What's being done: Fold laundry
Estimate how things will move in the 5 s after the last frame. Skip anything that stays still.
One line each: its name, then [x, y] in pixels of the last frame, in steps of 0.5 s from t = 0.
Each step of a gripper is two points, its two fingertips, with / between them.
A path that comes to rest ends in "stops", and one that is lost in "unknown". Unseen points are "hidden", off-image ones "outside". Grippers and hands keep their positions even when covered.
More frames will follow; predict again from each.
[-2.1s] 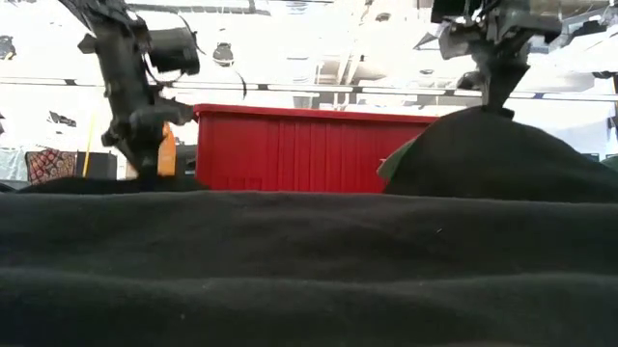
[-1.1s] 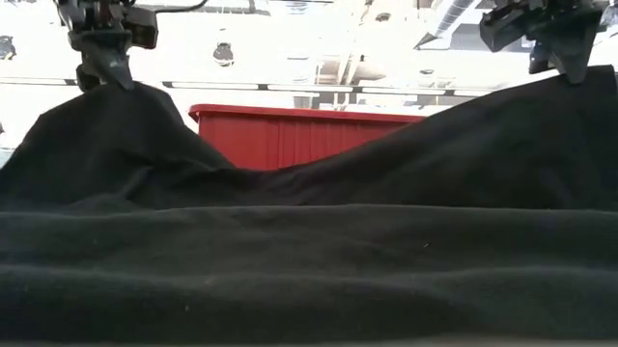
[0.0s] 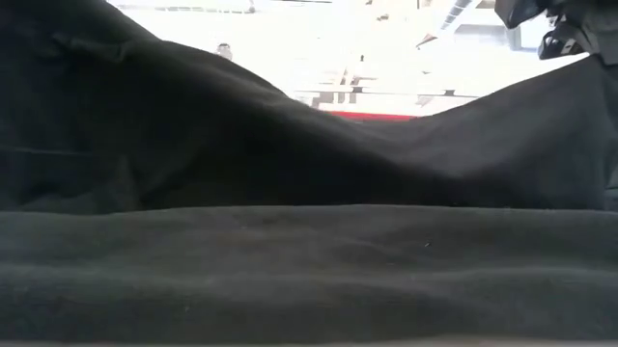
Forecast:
black garment: [295, 207] [268, 227] stops
green cloth: [512, 169] [512, 169] [512, 167] [512, 167] [510, 166] [503, 162] [500, 163] [500, 165] [500, 165] [497, 166] [491, 168]
right gripper: [612, 66]/[606, 63] [616, 87]/[590, 85] [616, 96]/[571, 110] [509, 124]/[494, 132] [434, 140]/[431, 135] [411, 149]/[408, 144] [421, 135]/[416, 133] [477, 104]/[458, 108] [490, 120]/[472, 121] [500, 123]/[490, 118] [530, 102]/[524, 97]

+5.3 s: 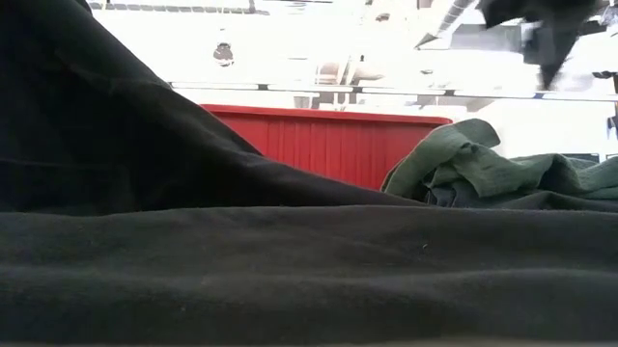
black garment: [268, 227] [268, 227] [268, 227] [268, 227] [290, 201] [303, 197] [311, 197] [309, 218] [307, 239] [308, 252] [309, 265]
right gripper: [548, 90]/[545, 85] [610, 200]/[599, 196] [599, 220]/[591, 217] [560, 179]/[555, 175] [601, 85]/[594, 82] outside outside outside outside outside outside

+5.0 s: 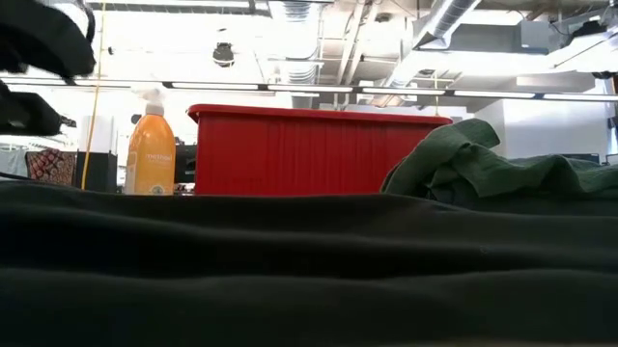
black garment: [309, 265] [312, 248] [313, 235] [307, 240] [304, 243] [304, 243] [300, 241] [311, 237] [318, 231] [330, 231] [344, 219]
left gripper: outside outside [5, 190]/[15, 191] [18, 173]/[43, 181] [29, 163]/[62, 175] [26, 149]/[61, 169] [167, 105]/[191, 151] [380, 103]/[391, 146] [556, 120]/[542, 155] [611, 127]/[604, 153] [465, 88]/[461, 104]

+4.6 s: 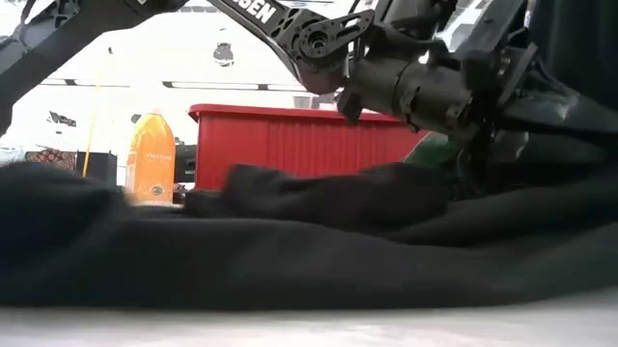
black garment: [333, 231] [346, 216] [359, 201] [348, 210] [330, 225] [328, 231] [336, 229] [344, 228] [365, 222] [394, 212] [423, 202]
left gripper: [616, 128]/[612, 152] [427, 78]/[423, 92] [238, 28]/[235, 31] [203, 27]/[209, 25] [207, 38]/[224, 32] [241, 49]/[258, 53] [296, 61]/[305, 83] [351, 72]/[352, 112] [358, 67]/[358, 111] [334, 51]/[338, 88] [309, 35]/[317, 65]
right gripper: outside outside outside outside [500, 34]/[462, 21] [523, 53]/[491, 42] [560, 85]/[539, 77] [597, 117]/[587, 111] outside outside outside

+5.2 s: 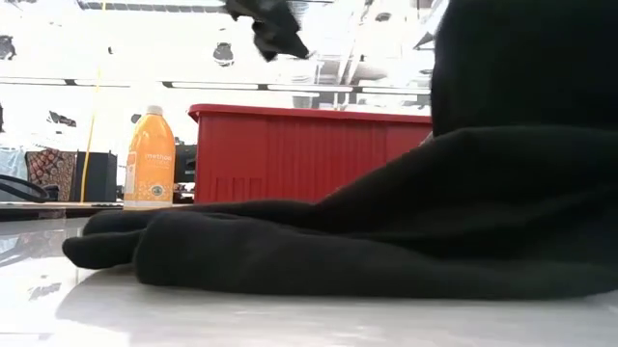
black garment: [435, 198] [282, 179] [169, 183] [167, 190] [170, 197] [175, 204] [179, 210] [178, 211] [177, 212] [179, 212] [189, 211]
left gripper: [299, 29]/[309, 56] [206, 63]/[212, 84] [189, 75]/[198, 98] [222, 70]/[234, 98] [242, 69]/[250, 95] [258, 69]/[260, 93] [253, 75]/[249, 99] [189, 110]/[169, 138] [209, 152]/[163, 165] [216, 149]/[180, 168] [210, 149]/[187, 162]
right gripper: outside outside [149, 53]/[177, 85] [273, 9]/[273, 38] [307, 13]/[306, 42] [318, 30]/[323, 58] [337, 37]/[345, 67] [387, 13]/[391, 49] [428, 20]/[427, 52] [448, 34]/[443, 61] [449, 35]/[443, 62]

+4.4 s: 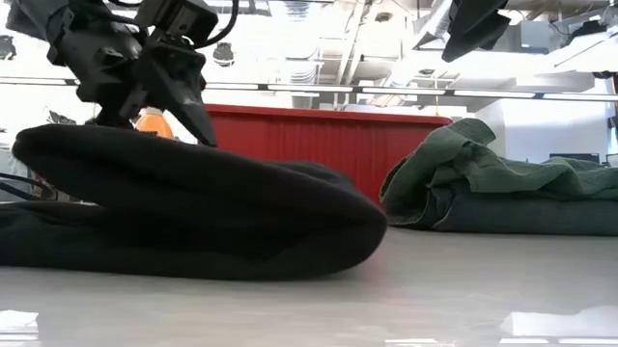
black garment: [177, 212] [187, 211] [198, 210] [198, 166] [149, 157] [182, 159] [191, 164] [168, 175] [144, 186] [128, 192] [123, 191]
left gripper: [217, 149]/[179, 170] [211, 149]/[186, 163] [206, 149]/[193, 156] [172, 14]/[168, 23] [154, 8]/[149, 14] [218, 4]/[213, 8] [221, 23]/[218, 26] [172, 75]/[173, 77] [122, 128]/[127, 128] [90, 162]/[100, 162] [86, 169]/[100, 169]
right gripper: [448, 34]/[443, 61] [449, 35]/[443, 62] [449, 36]/[443, 64] [452, 40]/[445, 67] [438, 38]/[433, 64] [408, 41]/[406, 68] [368, 68]/[373, 99] [316, 99]/[335, 138] [263, 131]/[297, 177] [229, 157]/[264, 200] [223, 177]/[238, 200]

